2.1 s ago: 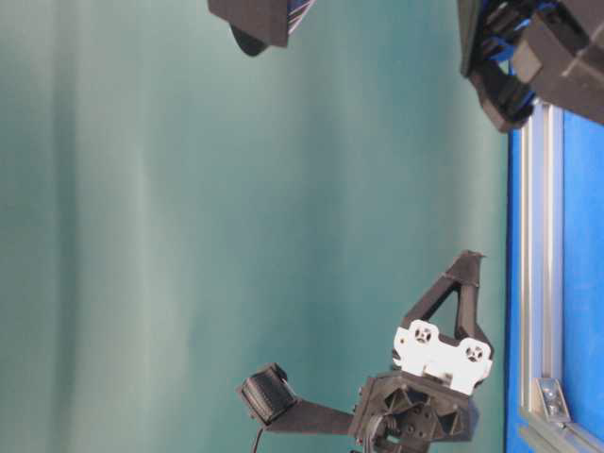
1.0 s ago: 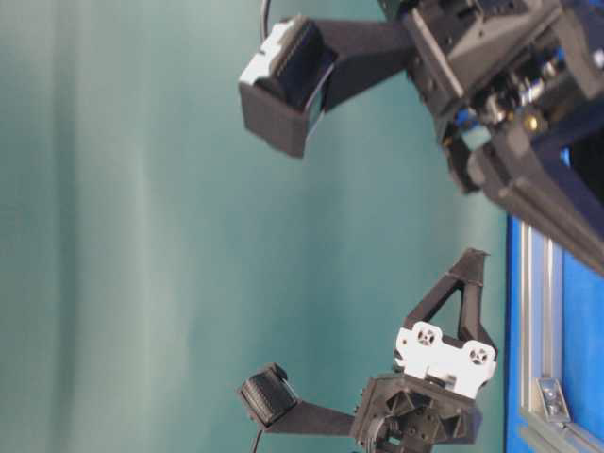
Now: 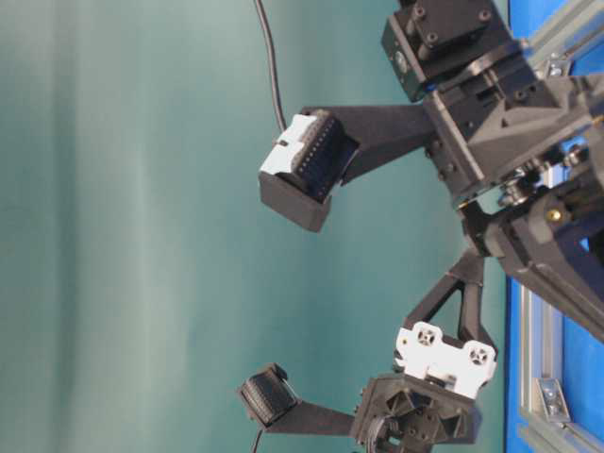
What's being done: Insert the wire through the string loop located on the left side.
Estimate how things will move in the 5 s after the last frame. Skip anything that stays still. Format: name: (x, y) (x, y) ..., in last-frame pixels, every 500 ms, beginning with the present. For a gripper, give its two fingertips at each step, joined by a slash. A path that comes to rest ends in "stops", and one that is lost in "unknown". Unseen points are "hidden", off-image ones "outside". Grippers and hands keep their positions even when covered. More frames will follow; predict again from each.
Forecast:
left gripper: (482, 252)/(475, 250) (482, 252)/(475, 250) (482, 252)/(475, 250) (482, 252)/(475, 250) (483, 253)/(476, 251) (482, 252)/(475, 250) (482, 252)/(475, 250) (499, 341)/(492, 339) outside outside outside

